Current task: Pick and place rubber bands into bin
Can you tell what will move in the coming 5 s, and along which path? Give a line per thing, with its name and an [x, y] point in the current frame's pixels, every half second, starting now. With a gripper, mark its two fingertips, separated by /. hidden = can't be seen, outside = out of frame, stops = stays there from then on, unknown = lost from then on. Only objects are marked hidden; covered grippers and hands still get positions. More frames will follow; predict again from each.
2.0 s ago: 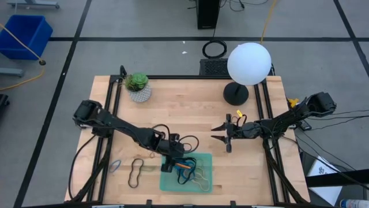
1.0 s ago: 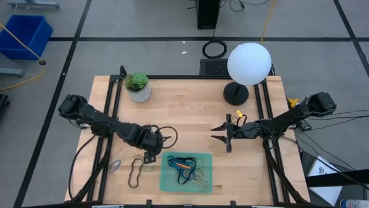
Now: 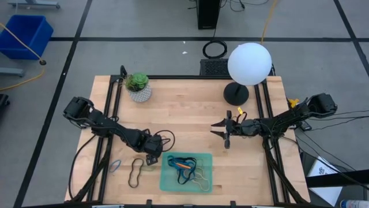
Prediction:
red rubber band: hidden hidden hidden hidden [155, 150] [169, 153] [178, 165] stops
robot's left gripper: [151, 145]/[154, 154] [152, 147]/[153, 151] [152, 150]/[152, 150] [151, 151]/[151, 151] [156, 149]/[156, 149] [166, 155]/[166, 155] [174, 166]/[174, 166] [175, 168]/[175, 168] [176, 166]/[175, 168] [177, 163]/[175, 170] [174, 158]/[172, 166]

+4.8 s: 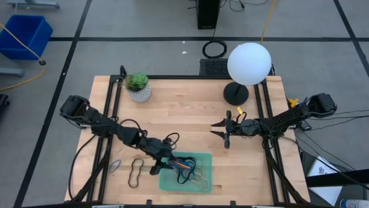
robot's left gripper: [176, 161]/[173, 169] [173, 157]/[171, 165] [172, 159]/[170, 168] [172, 157]/[170, 166] [171, 156]/[170, 164] [159, 150]/[158, 159] [150, 156]/[151, 164] [151, 164]/[151, 172] stops

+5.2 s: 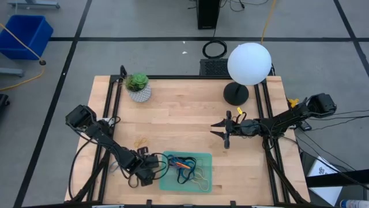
robot's left gripper: [152, 165]/[152, 171] [152, 169]/[152, 169] [150, 167]/[150, 167] [169, 157]/[169, 157] [185, 168]/[185, 169] [188, 165]/[188, 166] [188, 163]/[187, 166] [187, 158]/[185, 166] [179, 147]/[176, 157] [161, 136]/[158, 146] [156, 135]/[153, 145]
robot's right gripper: [210, 131]/[210, 126] [210, 131]/[210, 126] [210, 131]/[210, 126] [210, 131]/[210, 126] [210, 131]/[211, 126] [210, 131]/[211, 126] [210, 131]/[211, 126] [210, 131]/[211, 126] [209, 131]/[210, 126] [219, 123]/[221, 119] [240, 122]/[245, 120]

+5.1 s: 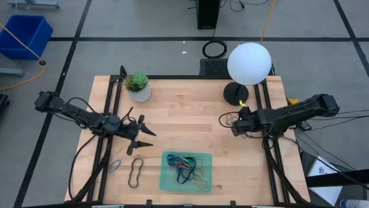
brown rubber band: [247, 134] [247, 134] [247, 134] [247, 134] [247, 134] [235, 136] [216, 140] [196, 144] [192, 153] [190, 164] [189, 174]
robot's right gripper: [242, 124]/[246, 122] [243, 132]/[247, 130] [244, 132]/[248, 130] [244, 133]/[247, 132] [245, 132]/[246, 132] [228, 128]/[228, 128] [208, 123]/[208, 123] [200, 135]/[200, 135] [192, 163]/[192, 163] [192, 170]/[192, 170] [192, 170]/[192, 169]

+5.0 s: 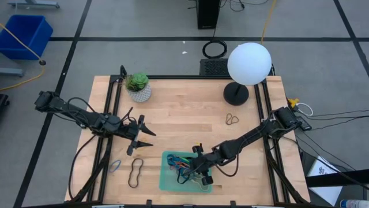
robot's right gripper: [192, 170]/[192, 169] [196, 169]/[195, 163] [213, 136]/[215, 130] [226, 124]/[228, 119] [227, 125]/[229, 121] [227, 123]/[230, 118] [228, 123]/[230, 119] [227, 126]/[230, 122] [226, 128]/[229, 124] [227, 127]/[228, 126] [222, 122]/[222, 122]

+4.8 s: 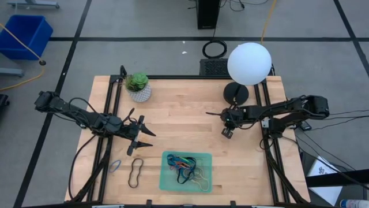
brown rubber band: hidden [203, 110] [204, 118] [189, 140] [186, 170] [183, 169] stops
robot's left gripper: [156, 136]/[153, 146] [156, 136]/[153, 146] [156, 136]/[153, 146] [156, 136]/[153, 146] [156, 136]/[153, 145] [156, 136]/[153, 146] [156, 136]/[153, 145] [156, 136]/[153, 145] [157, 132]/[156, 141] [145, 133]/[148, 141] [139, 137]/[143, 144]
robot's right gripper: [225, 125]/[225, 125] [214, 115]/[214, 115] [210, 114]/[210, 114] [191, 142]/[191, 142] [190, 172]/[190, 172] [189, 173]/[189, 173] [190, 171]/[189, 170] [192, 172]/[190, 165] [207, 158]/[206, 150] [214, 146]/[213, 138] [212, 140]/[212, 133]

